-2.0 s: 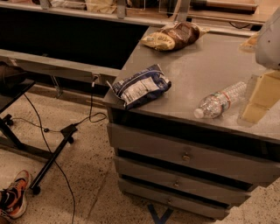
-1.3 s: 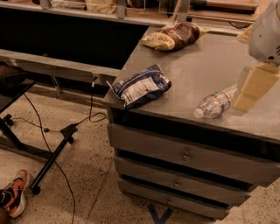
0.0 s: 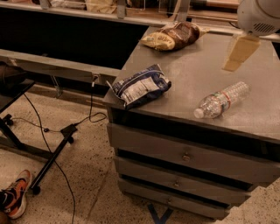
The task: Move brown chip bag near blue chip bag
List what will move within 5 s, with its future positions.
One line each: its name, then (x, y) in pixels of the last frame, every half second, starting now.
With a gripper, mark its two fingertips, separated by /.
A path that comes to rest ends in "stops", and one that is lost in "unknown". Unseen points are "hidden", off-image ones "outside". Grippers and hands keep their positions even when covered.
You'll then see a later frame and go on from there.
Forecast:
robot gripper with yellow fingers: (227, 70)/(240, 11) (213, 58)/(222, 7) (208, 54)/(213, 5) (208, 53)/(209, 4) (208, 52)/(204, 3) (209, 44)/(207, 0) (209, 45)/(207, 0) (202, 50)/(194, 1) (194, 49)/(186, 1) (189, 52)/(178, 4) (184, 55)/(170, 7)

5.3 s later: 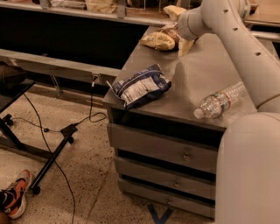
brown chip bag: (174, 37) (174, 37) (174, 37) (173, 36) (172, 35) (172, 35) (171, 31) (170, 28) (170, 30) (164, 34) (160, 37)
robot gripper with yellow fingers: (181, 56)/(164, 9) (175, 59)/(160, 11) (173, 59)/(159, 11) (167, 52)/(157, 23) (162, 45)/(157, 31) (161, 44)/(157, 32) (160, 39)/(157, 27) (161, 26)/(158, 17) (160, 23)/(157, 14) (154, 25)/(151, 15) (150, 26)/(147, 17)

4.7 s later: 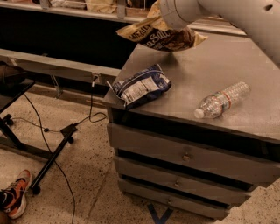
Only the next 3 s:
brown chip bag: (162, 36) (159, 37) (156, 38) (159, 48) (161, 57) stops
robot gripper with yellow fingers: (152, 25)/(149, 16) (150, 27)/(146, 17) (149, 30)/(145, 19) (162, 43)/(140, 9) (165, 53)/(151, 0) (176, 51)/(166, 0) (191, 45)/(186, 0)

